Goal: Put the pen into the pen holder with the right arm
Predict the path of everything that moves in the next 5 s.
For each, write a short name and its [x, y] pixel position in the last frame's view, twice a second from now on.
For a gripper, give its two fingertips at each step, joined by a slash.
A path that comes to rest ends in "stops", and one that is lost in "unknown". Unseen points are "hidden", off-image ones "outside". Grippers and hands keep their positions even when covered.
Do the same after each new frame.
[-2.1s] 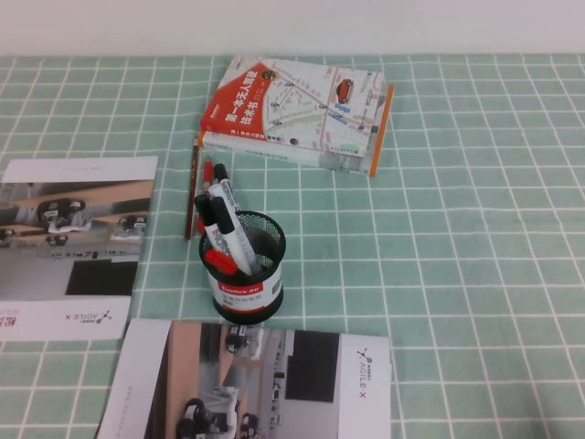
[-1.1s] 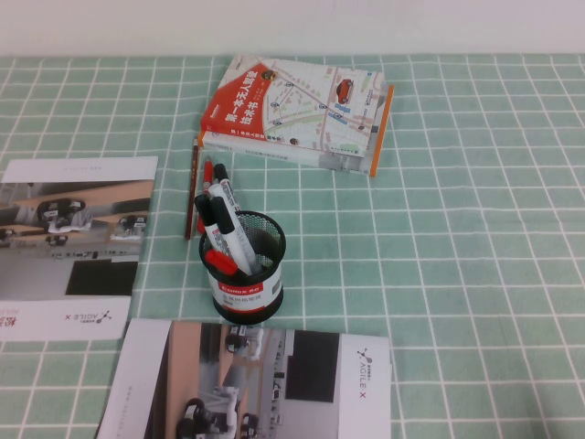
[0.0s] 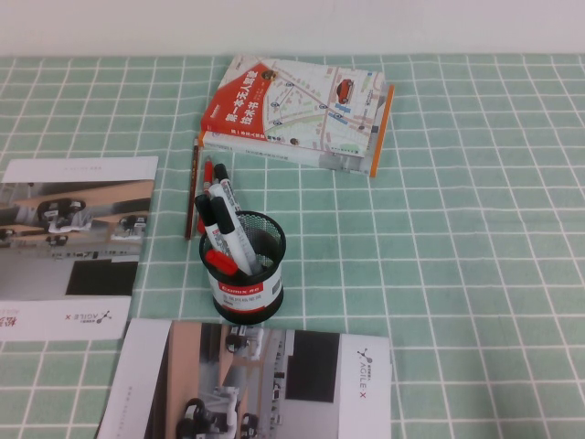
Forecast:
white marker with black cap: [237, 204] [237, 204] [237, 204] [237, 204] [237, 204] [237, 204] [239, 204] [246, 203] [257, 205] [279, 146] [297, 104]
robot's right gripper: outside outside [454, 203]/[454, 203] [321, 176]/[321, 176] [242, 184]/[258, 179] [217, 188]/[239, 180] [227, 205]/[246, 195] [236, 206]/[251, 197] [248, 207]/[256, 203] [273, 150]/[282, 145] [309, 119]/[319, 113]

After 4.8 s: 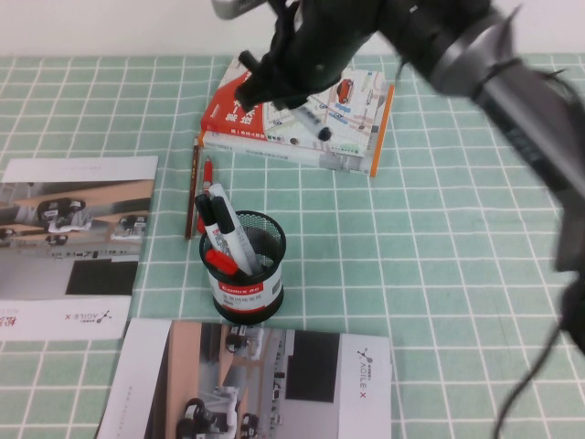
white marker with black cap: [285, 96] [315, 116] [292, 151] [240, 195] [222, 198] [238, 221] [248, 235] stops
robot's right gripper: [279, 99]/[289, 93] [318, 143]/[329, 138] [304, 134]/[316, 127] [234, 212]/[243, 203] [220, 198]/[230, 191] [230, 199]/[241, 191] [231, 199]/[256, 179] [338, 220]/[338, 219] [469, 318]/[469, 318] [570, 315]/[570, 315] outside

